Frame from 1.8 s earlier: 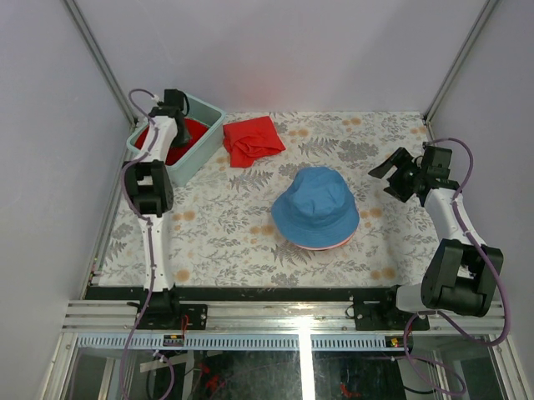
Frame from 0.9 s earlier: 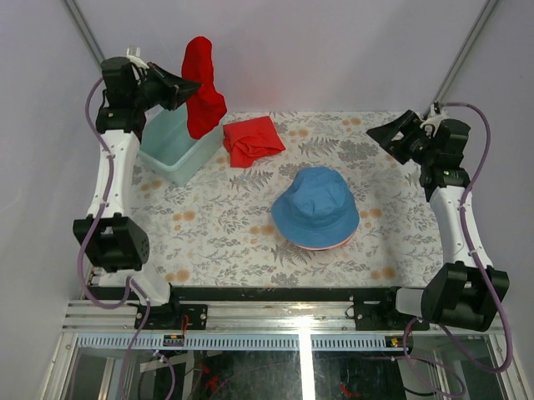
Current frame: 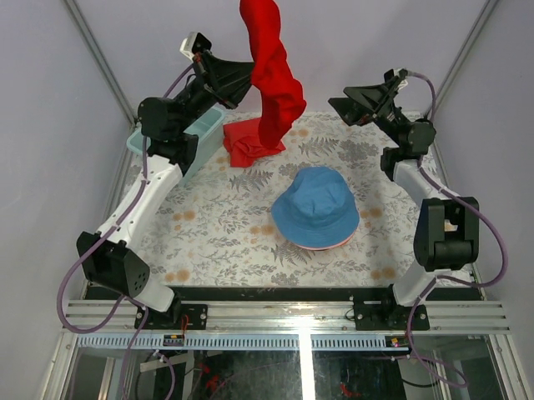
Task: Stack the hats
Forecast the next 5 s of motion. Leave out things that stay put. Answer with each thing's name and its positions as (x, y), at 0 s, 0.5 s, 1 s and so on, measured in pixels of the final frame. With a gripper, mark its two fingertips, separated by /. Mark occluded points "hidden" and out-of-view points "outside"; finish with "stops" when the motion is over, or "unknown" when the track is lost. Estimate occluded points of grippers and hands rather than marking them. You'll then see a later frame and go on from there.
red bucket hat: (274, 77) (299, 78) (307, 82) (278, 89) (272, 87) (290, 82) (290, 91) (288, 101) (279, 106) (270, 93) (276, 93)
robot's left gripper: (258, 63)/(258, 63) (283, 65)/(283, 65) (290, 76)/(290, 76) (261, 75)/(261, 75) (261, 75)/(261, 75) (278, 67)/(278, 67) (281, 77)/(281, 77) (276, 88)/(276, 88) (272, 91)/(272, 91) (265, 84)/(265, 84) (269, 81)/(269, 81)
robot's right gripper: (344, 88)/(329, 98) (320, 90)/(305, 101) (310, 86)/(294, 97) (320, 95)/(308, 105) (329, 92)/(310, 108) (308, 88)/(289, 105) (314, 79)/(292, 94) (316, 77)/(293, 91) (308, 85)/(294, 101) (310, 100)/(329, 99) (300, 125)/(324, 122)

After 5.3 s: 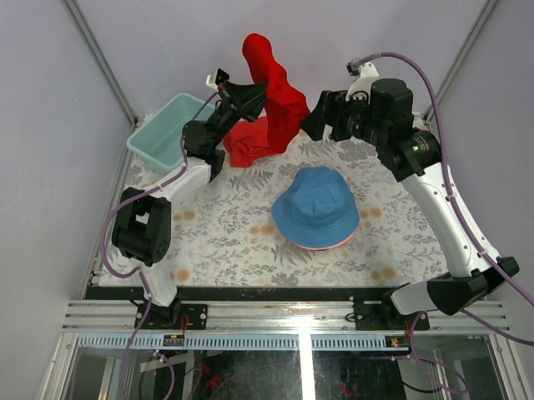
red bucket hat: (276, 93) (285, 102) (289, 103) (290, 110) (290, 115) (285, 115) (280, 116) (280, 119) (279, 125) (287, 128) (298, 133)
robot's left gripper: (270, 82)/(270, 82) (281, 93)/(281, 93) (277, 96)/(269, 90) (255, 132)/(240, 117) (272, 126)/(257, 117) (245, 115)/(233, 111) (240, 107)/(228, 102) (248, 109)/(233, 105) (257, 127)/(242, 122) (277, 139)/(269, 135) (273, 135)/(273, 135)
robot's right gripper: (300, 123)/(324, 120) (295, 115)/(318, 112) (308, 107)/(308, 107) (321, 96)/(321, 96) (304, 106)/(304, 106) (301, 104)/(301, 104) (297, 105)/(297, 105) (296, 107)/(296, 107) (296, 108)/(296, 108) (295, 108)/(295, 108) (317, 113)/(317, 113)

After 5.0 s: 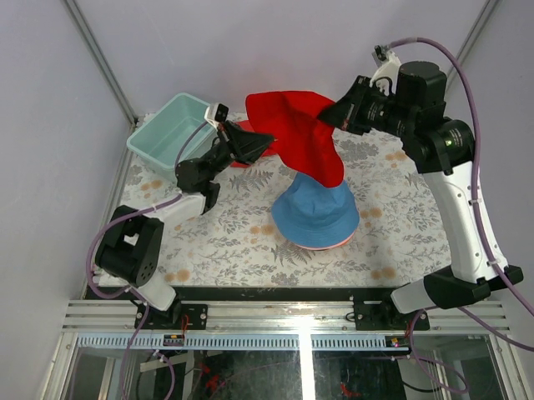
red bucket hat: (299, 133) (325, 146) (333, 172) (317, 186) (313, 195) (311, 199) (309, 200) (307, 194) (310, 196) (311, 197) (314, 201)
robot's left gripper: (272, 135)/(272, 135) (304, 151)/(304, 151) (310, 174)/(310, 174) (284, 189)/(284, 189) (282, 204)/(282, 204) (280, 214)/(280, 214) (274, 214)/(274, 214) (277, 208)/(277, 208) stops
robot's right gripper: (320, 115)/(320, 115) (352, 135)/(352, 135) (356, 159)/(356, 159) (345, 170)/(345, 170) (322, 175)/(340, 176) (359, 151)/(382, 157) (344, 179)/(356, 188) (339, 172)/(344, 179) (340, 170)/(347, 177) (341, 173)/(341, 173) (349, 180)/(349, 180)

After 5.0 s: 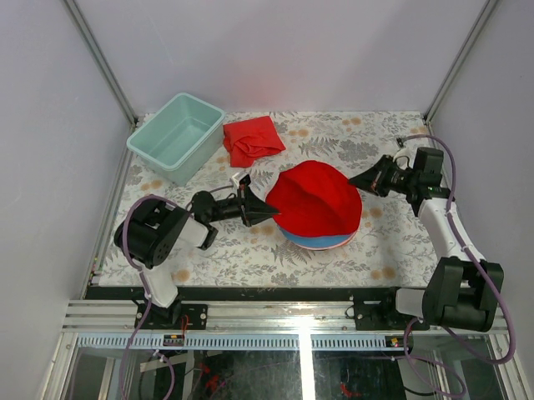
red bucket hat: (315, 201) (316, 211) (317, 215) (318, 217) (321, 217) (322, 216) (322, 216) (322, 216) (322, 216) (316, 213) (315, 212)
blue bucket hat: (316, 209) (317, 213) (318, 217) (319, 219) (322, 220) (322, 220) (322, 220) (322, 220) (322, 220) (316, 217) (315, 217)
robot's left gripper: (279, 210)/(279, 210) (278, 221)/(278, 221) (279, 230)/(279, 230) (282, 234)/(282, 234) (284, 227)/(284, 227) (282, 232)/(282, 228) (272, 236)/(272, 230) (263, 196)/(263, 194) (263, 204)/(264, 201) (263, 200)/(263, 197) (250, 192)/(252, 187)
robot's right gripper: (350, 181)/(350, 181) (351, 193)/(351, 193) (350, 198)/(350, 198) (352, 204)/(352, 204) (359, 210)/(361, 212) (364, 217)/(375, 226) (372, 206)/(382, 217) (372, 228)/(372, 228) (364, 232)/(364, 232) (346, 241)/(346, 241) (363, 236)/(363, 236)

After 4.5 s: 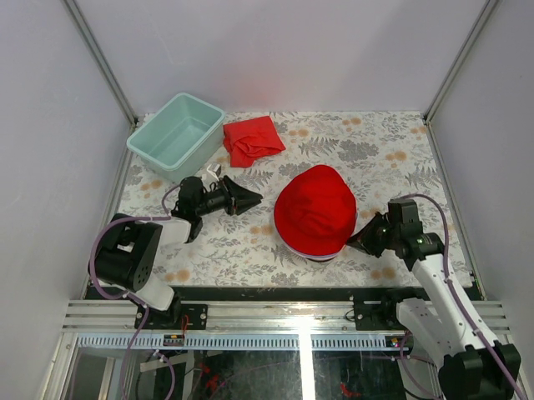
robot's left gripper: (262, 199)/(263, 197) (248, 188)/(251, 182) (207, 158)/(226, 147) (173, 175)/(198, 168) (159, 213)/(187, 208) stops
robot's right gripper: (347, 242)/(347, 242) (366, 233)/(366, 233) (373, 191)/(400, 202) (379, 172)/(405, 183) (368, 167)/(393, 177) (366, 163)/(391, 173) (358, 175)/(382, 183) (361, 216)/(385, 218) (371, 221)/(399, 221) (383, 214)/(413, 218) (379, 219)/(407, 223)

